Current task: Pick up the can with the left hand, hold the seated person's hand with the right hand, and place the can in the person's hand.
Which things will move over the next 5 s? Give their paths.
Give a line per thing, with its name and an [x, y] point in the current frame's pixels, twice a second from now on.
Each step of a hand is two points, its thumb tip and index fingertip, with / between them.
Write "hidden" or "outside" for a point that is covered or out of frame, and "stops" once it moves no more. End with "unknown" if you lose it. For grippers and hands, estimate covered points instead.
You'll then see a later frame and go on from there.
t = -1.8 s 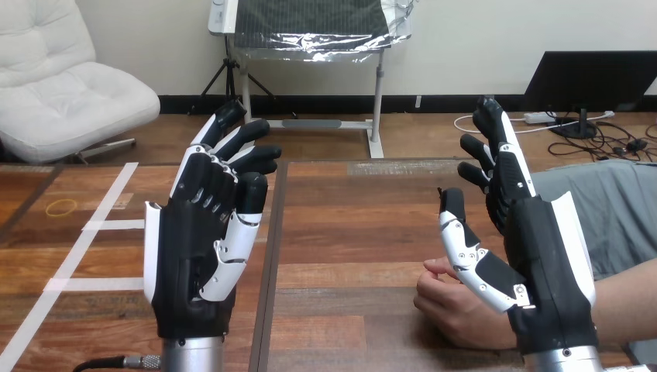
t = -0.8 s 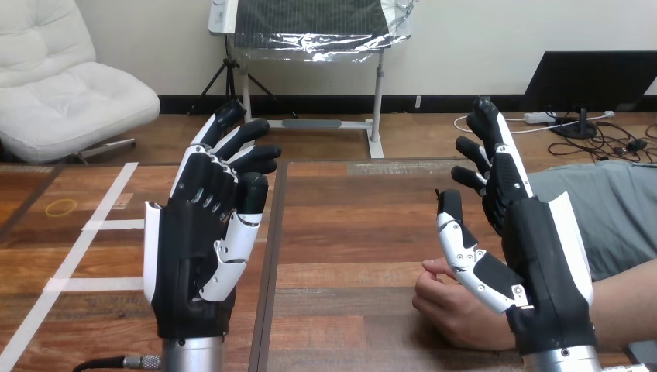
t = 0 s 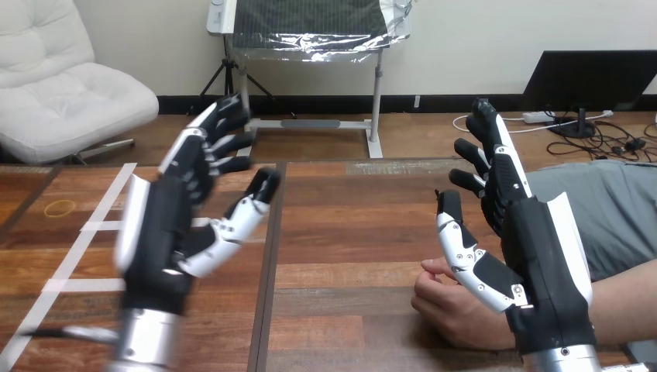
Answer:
left robot hand: [273, 172]/[238, 100] [208, 186]/[171, 105] [190, 178]/[141, 94] [189, 167]/[145, 82] [190, 168]/[153, 84] [202, 183]/[174, 107] [212, 194]/[190, 124] [216, 202]/[195, 134] [218, 210]/[197, 145] [218, 218]/[197, 153] [217, 226]/[197, 162]
right robot hand: [448, 193]/[479, 102] [450, 189]/[483, 99] [449, 186]/[479, 96] [451, 185]/[480, 96] [452, 185]/[479, 96] [452, 183]/[477, 95] [454, 182]/[474, 95] [455, 182]/[473, 97] [455, 182]/[472, 98] [455, 183]/[469, 100] [456, 184]/[466, 102]

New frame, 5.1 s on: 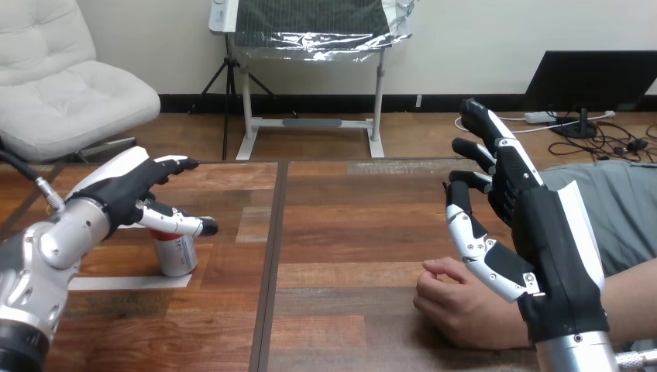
left robot hand: [217, 227]/[197, 163] [208, 236]/[191, 168] [205, 247]/[191, 178] [202, 256]/[191, 190] [200, 263]/[190, 204] [199, 266]/[193, 214] [198, 264]/[196, 219] [203, 263]/[200, 224] stops
right robot hand: [456, 184]/[465, 103] [457, 184]/[462, 106] [459, 184]/[459, 109] [458, 185]/[454, 116] [457, 185]/[447, 124] [456, 187]/[443, 130] stops

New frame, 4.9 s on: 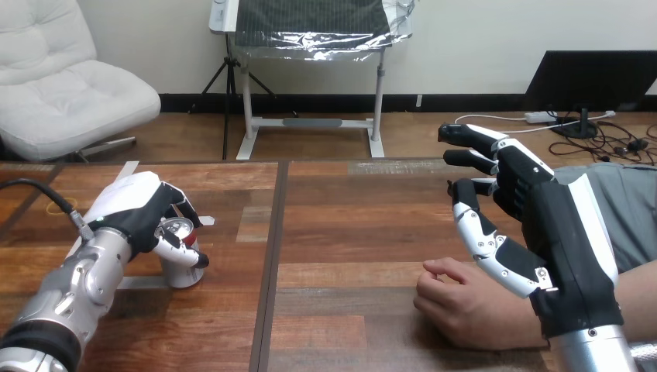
red and silver can: [181, 253] [182, 250] [183, 248] [186, 244] [202, 238] [229, 245] [252, 252] [270, 241] [286, 224] [302, 208] [300, 208]
left robot hand: [207, 262]/[200, 225] [208, 258]/[201, 222] [209, 256]/[202, 220] [213, 252]/[206, 216] [229, 248]/[220, 209] [255, 256]/[249, 215] [279, 266]/[275, 224] [297, 255]/[294, 212] [314, 241]/[312, 195] [332, 226]/[330, 179] [331, 226]/[329, 179]
right robot hand: [460, 182]/[439, 132] [462, 182]/[442, 133] [462, 182]/[443, 133] [462, 182]/[443, 133] [461, 184]/[444, 133] [454, 194]/[447, 135] [454, 235]/[463, 156] [492, 260]/[494, 174] [539, 280]/[528, 190] [586, 300]/[562, 207] [595, 331]/[562, 241]

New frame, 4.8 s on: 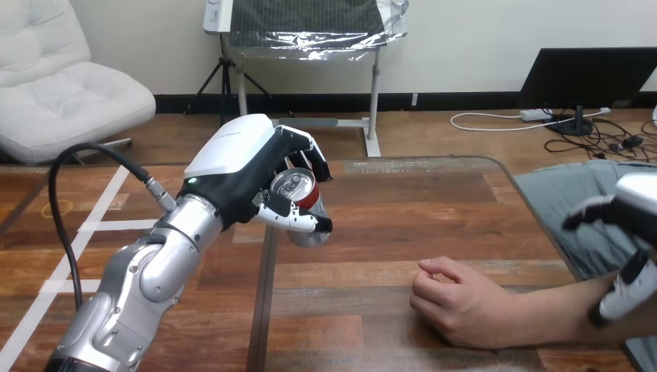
right robot hand: [593, 319]/[565, 225] [598, 350]/[558, 264] [602, 351]/[555, 271] [600, 354]/[553, 277] [595, 356]/[549, 282] [590, 355]/[548, 282] [584, 354]/[547, 282] [576, 354]/[544, 282] [570, 359]/[541, 282] stops

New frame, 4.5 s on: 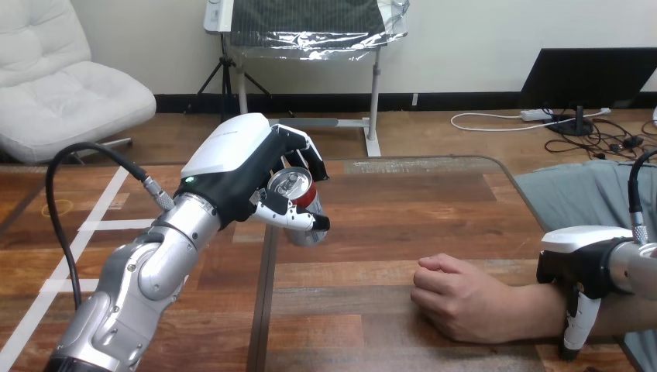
red and silver can: [299, 207] [299, 207] [299, 207] [304, 208] [310, 208] [318, 208] [335, 203] [351, 198] [369, 197] [391, 200] [398, 200]
left robot hand: [328, 224]/[326, 178] [328, 224]/[326, 178] [328, 224]/[326, 179] [333, 224]/[330, 179] [339, 225]/[335, 180] [347, 224]/[343, 179] [365, 218]/[360, 173] [383, 213]/[377, 167] [401, 212]/[395, 165] [424, 217]/[415, 163] [432, 218]/[422, 162]
right robot hand: [568, 358]/[540, 282] [566, 358]/[540, 283] [565, 359]/[541, 284] [564, 355]/[543, 282] [564, 349]/[546, 280] [563, 342]/[548, 273] [560, 325]/[545, 253] [557, 308]/[542, 233] [551, 290]/[537, 213] [543, 278]/[526, 204] [540, 276]/[519, 203]
human hand: [419, 261]/[432, 275] [420, 261]/[433, 276] [421, 262]/[433, 276] [422, 257]/[423, 277] [424, 251]/[411, 277] [426, 240]/[398, 276] [430, 213]/[379, 267] [434, 185]/[361, 259] [431, 160]/[345, 245] [416, 154]/[355, 221] [414, 152]/[366, 216]

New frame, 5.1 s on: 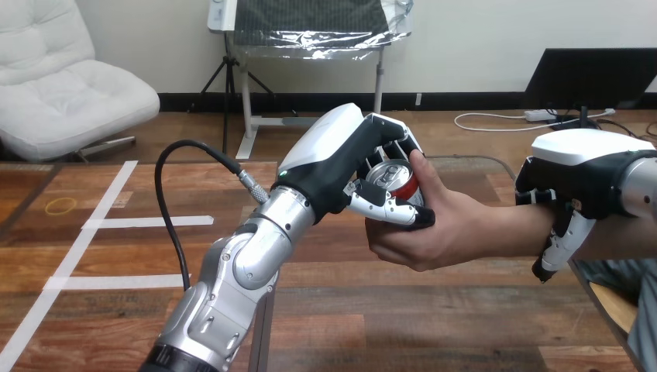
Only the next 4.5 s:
red and silver can: [398, 200] [402, 200] [406, 200] [405, 204] [404, 209] [395, 207] [381, 201] [378, 196] [393, 192] [401, 190]
left robot hand: [433, 218]/[423, 161] [438, 218]/[427, 161] [443, 218]/[430, 161] [442, 223]/[433, 167] [439, 230]/[435, 174] [424, 230]/[427, 173] [401, 224]/[412, 166] [357, 217]/[369, 160] [281, 208]/[286, 154] [235, 202]/[236, 150]
right robot hand: [540, 276]/[518, 203] [541, 279]/[518, 204] [542, 281]/[518, 205] [542, 277]/[511, 200] [541, 271]/[501, 192] [552, 267]/[509, 185] [570, 264]/[528, 177] [580, 262]/[540, 172] stops
human hand: [415, 152]/[368, 216] [418, 152]/[371, 216] [422, 151]/[374, 216] [421, 157]/[375, 220] [419, 165]/[375, 224] [409, 164]/[367, 223] [395, 158]/[355, 217] [393, 153]/[352, 209] [410, 148]/[365, 196] [420, 146]/[373, 189]

